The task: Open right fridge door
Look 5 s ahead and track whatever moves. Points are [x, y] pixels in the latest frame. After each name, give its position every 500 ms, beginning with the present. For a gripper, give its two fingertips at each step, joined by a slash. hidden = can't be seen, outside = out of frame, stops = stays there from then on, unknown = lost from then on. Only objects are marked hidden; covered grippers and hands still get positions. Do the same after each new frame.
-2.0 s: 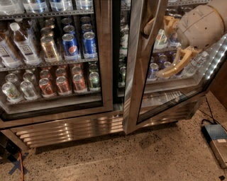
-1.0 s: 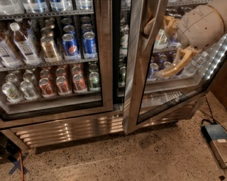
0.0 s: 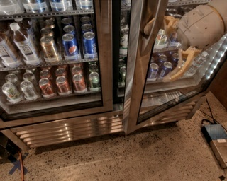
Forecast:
robot gripper: [146, 31]/[164, 80] [146, 31]/[178, 85] [146, 31]/[178, 85] [146, 31]/[178, 85] [146, 31]/[168, 82] [146, 31]/[155, 69] [146, 31]/[148, 57] stops

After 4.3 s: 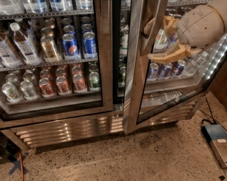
robot gripper: [146, 31]/[148, 57] [146, 31]/[148, 57] [146, 31]/[148, 57] [146, 31]/[148, 57] [146, 31]/[158, 70] [146, 31]/[170, 83] [146, 31]/[178, 85] [146, 31]/[178, 85] [146, 31]/[178, 85] [146, 31]/[178, 85] [146, 31]/[167, 80]

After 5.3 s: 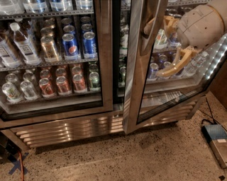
robot gripper: [146, 31]/[157, 74] [146, 31]/[150, 61] [146, 31]/[148, 57] stops

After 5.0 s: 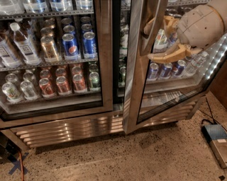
robot gripper: [146, 31]/[148, 57] [146, 31]/[148, 57] [146, 31]/[148, 57] [146, 31]/[148, 57] [146, 31]/[148, 57] [146, 31]/[148, 57] [146, 31]/[156, 64] [146, 31]/[166, 74] [146, 31]/[177, 85] stops

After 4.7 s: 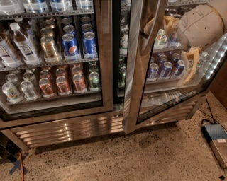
robot gripper: [146, 31]/[177, 85] [146, 31]/[177, 85] [146, 31]/[178, 85] [146, 31]/[178, 85] [146, 31]/[178, 85] [146, 31]/[178, 85] [146, 31]/[178, 85] [145, 32]/[177, 86] [141, 36]/[177, 87] [142, 36]/[168, 91] [142, 35]/[163, 92]

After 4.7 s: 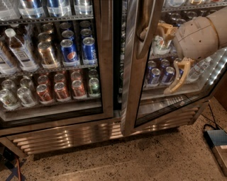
steel-framed glass fridge door: [171, 59] [170, 59] [170, 59] [170, 59] [169, 59] [169, 59] [171, 60] [173, 61] [174, 62] stops
robot gripper: [142, 36]/[165, 93] [143, 34]/[162, 92] [143, 32]/[158, 91] [143, 27]/[155, 88] [142, 15]/[152, 81] [141, 18]/[142, 65] [142, 27]/[140, 47] [146, 36]/[143, 44] [148, 39]/[145, 42] stops

